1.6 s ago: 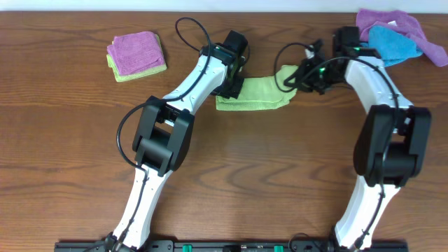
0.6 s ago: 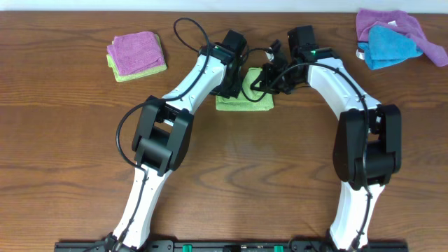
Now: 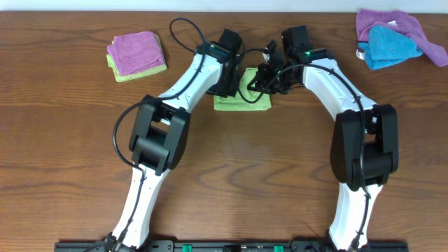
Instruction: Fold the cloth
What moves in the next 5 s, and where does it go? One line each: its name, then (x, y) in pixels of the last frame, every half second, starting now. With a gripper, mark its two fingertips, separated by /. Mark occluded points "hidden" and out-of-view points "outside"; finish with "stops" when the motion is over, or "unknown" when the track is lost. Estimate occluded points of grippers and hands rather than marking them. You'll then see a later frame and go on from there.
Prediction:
light green cloth: (244, 92) (239, 91) (234, 91) (232, 90) (232, 90) stops
robot's left gripper: (227, 94)/(227, 94) (216, 79)/(217, 79) (190, 65)/(191, 65) (171, 60)/(172, 60) (172, 67)/(173, 67) (173, 70)/(174, 70) (173, 70)/(174, 70) (173, 68)/(173, 68) (154, 64)/(154, 64) (147, 64)/(148, 64) (160, 74)/(187, 69)
robot's right gripper: (249, 87)/(249, 87) (246, 87)/(246, 87) (237, 86)/(237, 86) (230, 85)/(230, 85) (225, 87)/(225, 87) (223, 87)/(223, 87) (222, 87)/(222, 87) (208, 82)/(230, 89) (204, 74)/(227, 81) (205, 75)/(227, 82) (265, 60)/(295, 69)

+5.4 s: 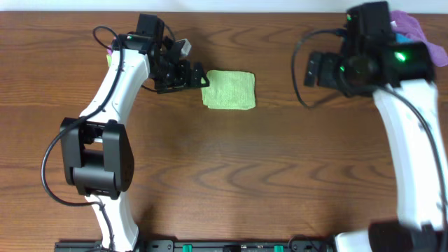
light green cloth: (228, 90) (228, 90) (228, 90) (228, 90) (228, 90) (237, 90) (223, 71) (200, 57) (172, 47) (148, 40) (138, 44)
robot's left gripper: (184, 87)/(209, 83) (180, 94)/(207, 90) (186, 91)/(210, 88) (196, 100)/(217, 93) (202, 100)/(222, 92) (227, 105)/(228, 104) (222, 83)/(223, 83) (187, 40)/(188, 40) (146, 41)/(147, 41) (141, 50)/(142, 50) (123, 56)/(129, 57)
robot's right gripper: (308, 75)/(348, 83) (339, 160)/(383, 168) (339, 171)/(381, 179) (339, 170)/(381, 178) (340, 168)/(381, 176) (340, 166)/(381, 174) (340, 166)/(381, 174) (340, 166)/(381, 174) (337, 159)/(378, 168) (334, 151)/(375, 159) (334, 150)/(375, 159)

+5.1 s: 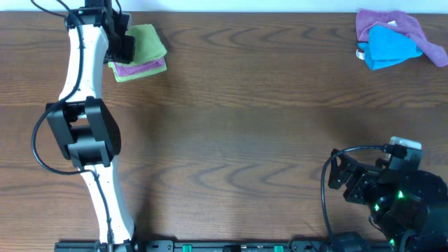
robot's left gripper: (119, 57)/(134, 59) (95, 52)/(126, 56) (77, 31)/(116, 26) (72, 82)/(125, 76) (51, 179)/(103, 172) (66, 181)/(115, 176) (67, 181)/(116, 176) (26, 150)/(85, 140) (39, 140)/(98, 141) (119, 135)/(158, 149) (110, 146)/(147, 146)
robot's right gripper: (333, 150)/(374, 159) (331, 150)/(372, 158) (343, 146)/(386, 157) (368, 188)/(418, 200) (404, 240)/outside stops

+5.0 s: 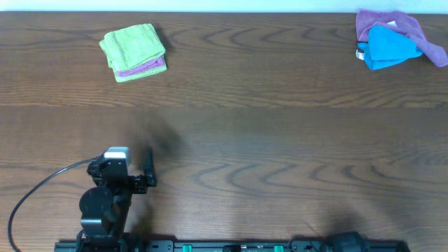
robot's left gripper: (112, 146)/(149, 147) (104, 156)/(139, 149) stops
robot's right gripper: (402, 240)/outside (402, 240)/outside (402, 240)/outside (402, 240)/outside (402, 240)/outside (386, 173)/(446, 180) (326, 146)/(368, 145) (318, 156)/(356, 155) (320, 156)/(359, 156) stops

